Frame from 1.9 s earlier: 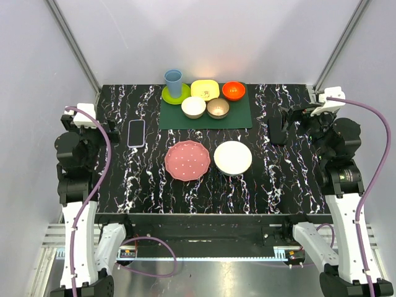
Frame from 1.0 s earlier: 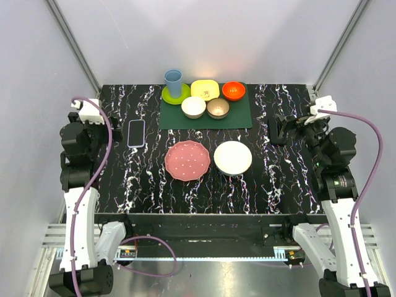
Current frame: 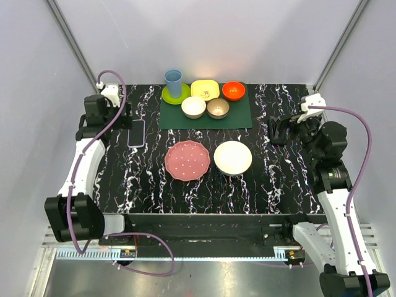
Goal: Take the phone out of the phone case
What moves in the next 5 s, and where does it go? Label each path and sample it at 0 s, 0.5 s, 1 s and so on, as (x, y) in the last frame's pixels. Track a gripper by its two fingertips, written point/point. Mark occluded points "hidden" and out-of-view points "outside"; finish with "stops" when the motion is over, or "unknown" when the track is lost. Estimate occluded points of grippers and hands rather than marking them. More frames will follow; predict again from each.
robot's left gripper: (108, 117)/(130, 119) (114, 116)/(135, 117) (123, 127)/(142, 128) (127, 134)/(146, 134) (128, 134)/(146, 135) (130, 136)/(148, 137) (128, 136)/(146, 136) (128, 136)/(146, 136) (128, 139)/(146, 138) (130, 138)/(143, 139) (132, 140)/(145, 144)

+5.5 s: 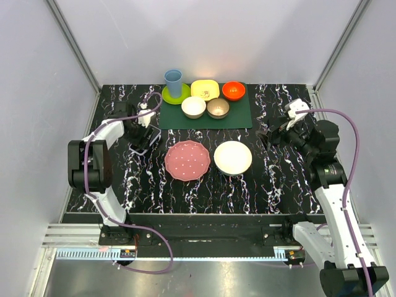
phone in lavender case: (145, 140) (153, 139) (171, 140) (187, 148) (197, 155) (199, 155) (200, 154) (200, 153) (200, 153) (203, 149) (209, 142)
robot's left gripper: (137, 141)/(148, 147) (145, 138)/(154, 148) (161, 137)/(169, 150) (182, 146)/(187, 162) (190, 152)/(193, 169) (189, 149)/(193, 166) (189, 148)/(194, 165) (190, 148)/(195, 164) (190, 144)/(197, 165) (182, 133)/(192, 155) (162, 121)/(177, 138)
robot's right gripper: (257, 132)/(277, 119) (248, 132)/(265, 121) (238, 135)/(250, 127) (222, 141)/(230, 135) (215, 147)/(220, 143) (211, 152)/(216, 150) (206, 156)/(209, 155) (204, 158)/(205, 158) (205, 158)/(205, 158) (208, 156)/(208, 155) (217, 147)/(217, 147)

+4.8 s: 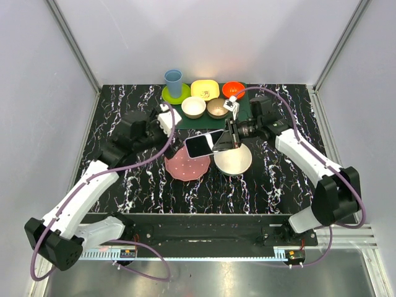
phone in lavender case: (206, 144) (214, 140) (216, 137) (215, 130) (216, 129) (219, 128) (225, 117) (224, 115) (224, 116) (223, 120) (223, 121)
robot's left gripper: (169, 125)/(184, 144) (169, 124)/(180, 139) (181, 126)/(187, 139) (193, 129)/(195, 140) (198, 126)/(201, 139) (195, 118)/(198, 130) (196, 115)/(199, 128) (200, 116)/(202, 128) (201, 117)/(202, 129) (201, 117)/(202, 129) (206, 120)/(205, 131)
robot's right gripper: (213, 149)/(214, 149) (221, 146)/(221, 145) (223, 143)/(223, 142) (222, 134)/(222, 133) (221, 135)/(222, 134) (224, 134)/(225, 133) (230, 124)/(231, 123) (228, 120)/(229, 119) (228, 123)/(228, 121) (227, 128)/(227, 127) (227, 129)/(227, 128)

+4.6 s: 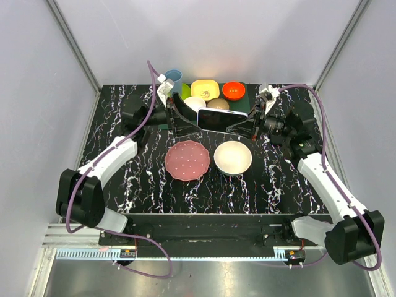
phone in lavender case: (222, 121) (223, 121) (220, 122) (218, 122) (216, 123) (215, 124) (214, 126) (214, 128) (213, 129) (213, 130) (208, 126)
robot's left gripper: (202, 118)/(202, 129) (207, 120)/(205, 132) (212, 125)/(210, 135) (212, 126)/(211, 136) (214, 128)/(212, 137) (213, 129)/(212, 136) (213, 130)/(213, 135) (213, 132)/(213, 133) (213, 132)/(213, 134) (213, 135)/(213, 136) (207, 129)/(207, 130)
robot's right gripper: (227, 128)/(227, 127) (227, 129)/(227, 127) (226, 126)/(227, 125) (222, 130)/(223, 129) (220, 131)/(221, 130) (220, 132)/(220, 131) (219, 133)/(219, 132) (218, 135)/(218, 134) (218, 135)/(218, 134) (217, 135)/(221, 127) (223, 113)/(236, 106)

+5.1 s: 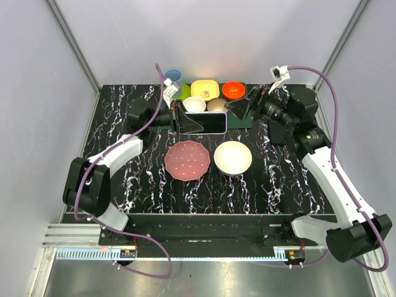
phone in lavender case: (205, 123) (201, 122) (200, 122) (200, 122) (199, 121) (198, 124) (198, 127) (200, 129) stops
robot's left gripper: (204, 127)/(204, 128) (200, 126)/(199, 127) (199, 126)/(199, 127) (199, 126)/(199, 126) (198, 124)/(198, 125) (197, 128)/(197, 129) (198, 131)/(198, 132) (201, 135)/(201, 136) stops
robot's right gripper: (226, 104)/(240, 101) (228, 104)/(240, 106) (226, 107)/(237, 108) (227, 111)/(240, 106) (229, 116)/(241, 105) (227, 114)/(234, 105) (224, 120)/(228, 114) (224, 123)/(226, 117) (223, 124)/(226, 118) stops

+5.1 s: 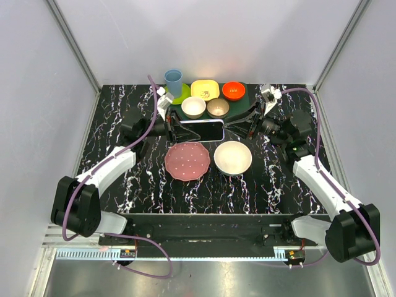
robot's left gripper: (200, 134)/(200, 135) (201, 135)/(201, 136) (202, 137)/(202, 139) (202, 137)/(202, 139) (201, 140)/(201, 141) (201, 142)/(201, 144) (202, 142)/(202, 143) (202, 141)/(202, 142) (199, 136)/(199, 137) stops
robot's right gripper: (223, 126)/(225, 120) (224, 126)/(225, 122) (224, 124)/(225, 122) (224, 123)/(224, 123) (224, 123)/(224, 123) (227, 120)/(228, 117) (227, 125)/(228, 120) (227, 126)/(228, 120) (224, 133)/(225, 127) (221, 134)/(223, 128) (221, 130)/(223, 125)

